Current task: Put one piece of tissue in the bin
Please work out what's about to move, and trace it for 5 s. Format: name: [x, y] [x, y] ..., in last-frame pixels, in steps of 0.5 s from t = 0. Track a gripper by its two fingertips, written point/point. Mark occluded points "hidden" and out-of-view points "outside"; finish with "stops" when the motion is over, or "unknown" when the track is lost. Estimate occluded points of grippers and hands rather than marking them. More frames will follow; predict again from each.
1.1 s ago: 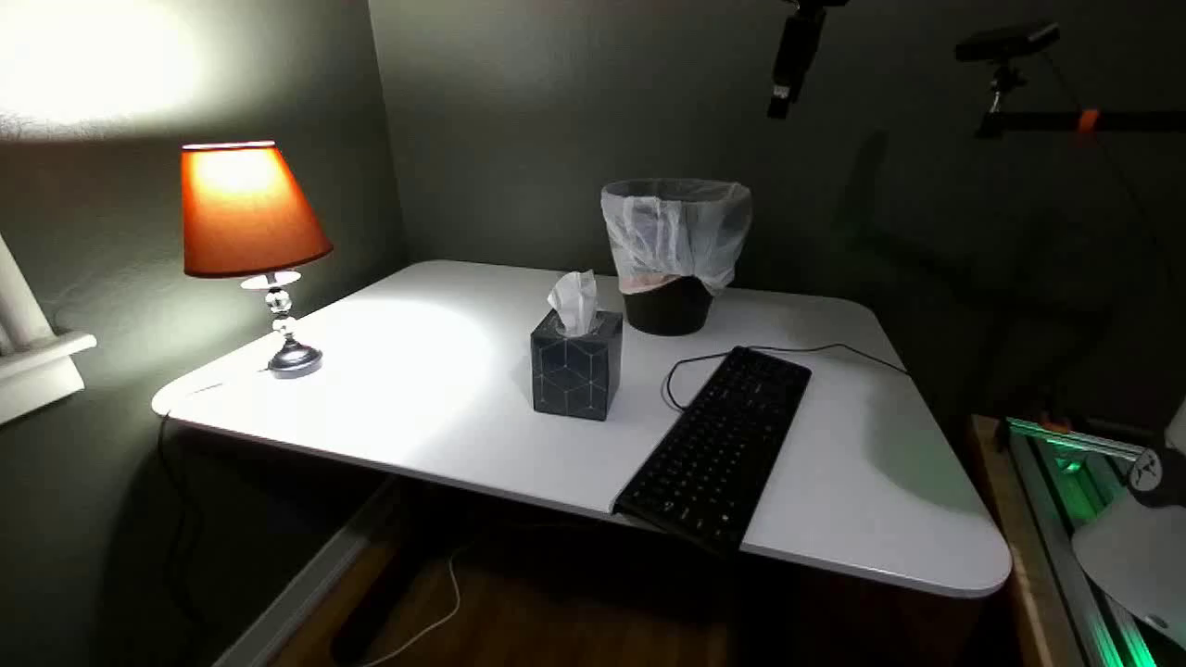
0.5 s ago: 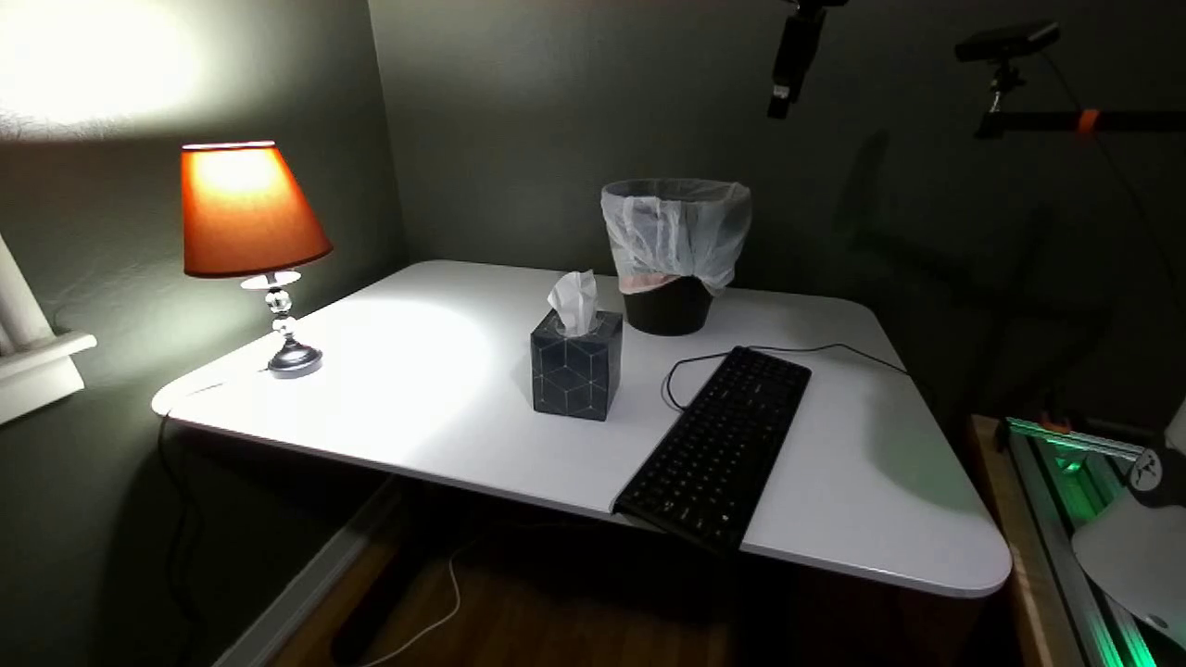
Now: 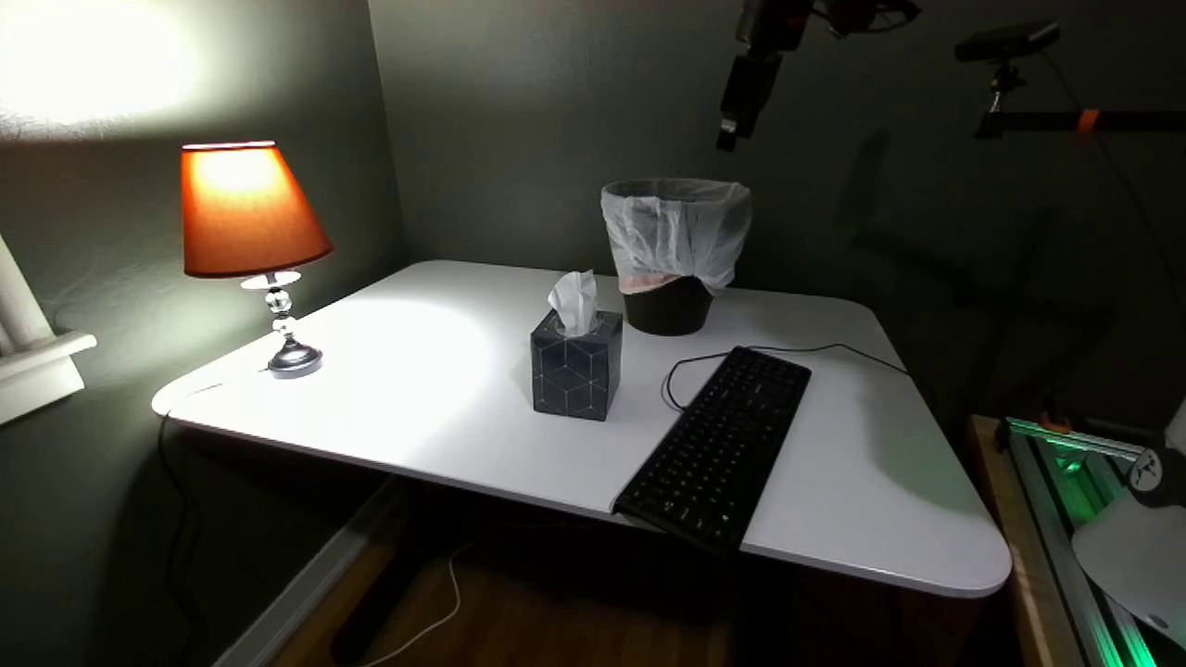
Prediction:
white tissue: [574, 304] [574, 304] [574, 304] [574, 304] [574, 304] [574, 304] [573, 304] [571, 282] [569, 238] [570, 183] [571, 129]
gripper: [742, 137]/[726, 150] [689, 186]/[665, 195] [665, 227]/[634, 234] [645, 249]/[605, 255] [623, 264]/[581, 272] [598, 280]/[579, 284] [584, 282]/[584, 282] [577, 252]/[577, 252] [571, 164]/[571, 164] [578, 101]/[578, 101] [595, 48]/[594, 48]

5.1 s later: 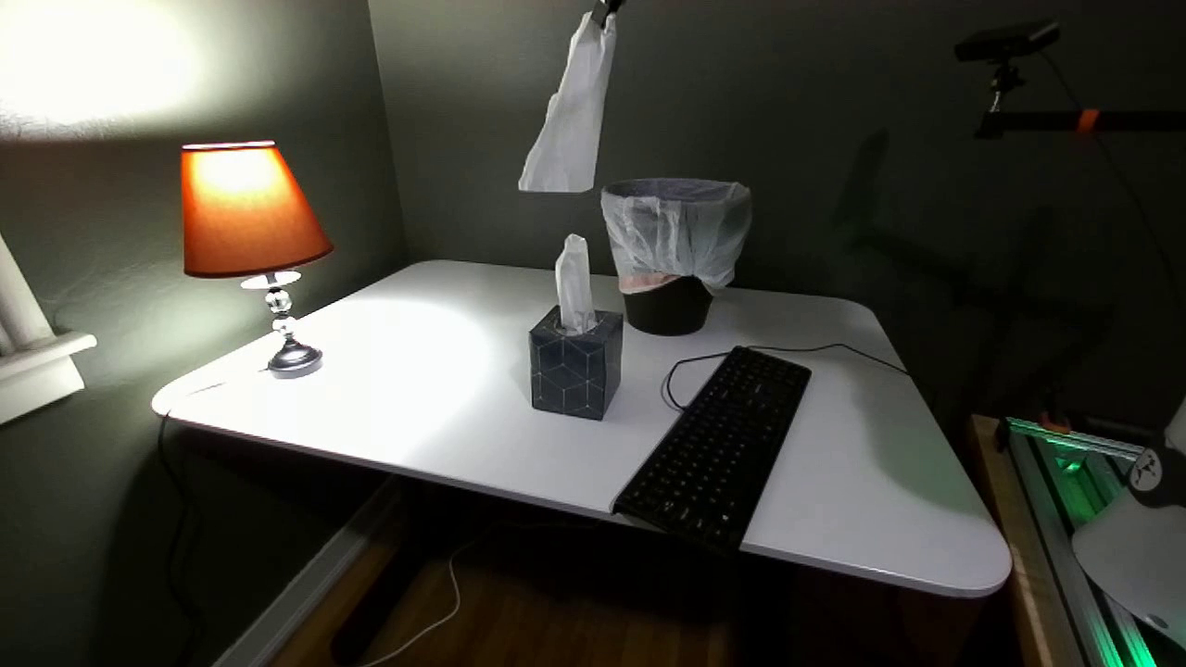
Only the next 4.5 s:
white tissue: [571, 115] [608, 97] [646, 79] [668, 86] [686, 138] hidden hidden hidden hidden hidden
gripper: [601, 24]/[600, 24] outside outside [699, 6]/[698, 5] [715, 17]/[693, 13] outside outside [709, 16]/[655, 16] [697, 63]/[650, 64] [734, 96]/[702, 105]

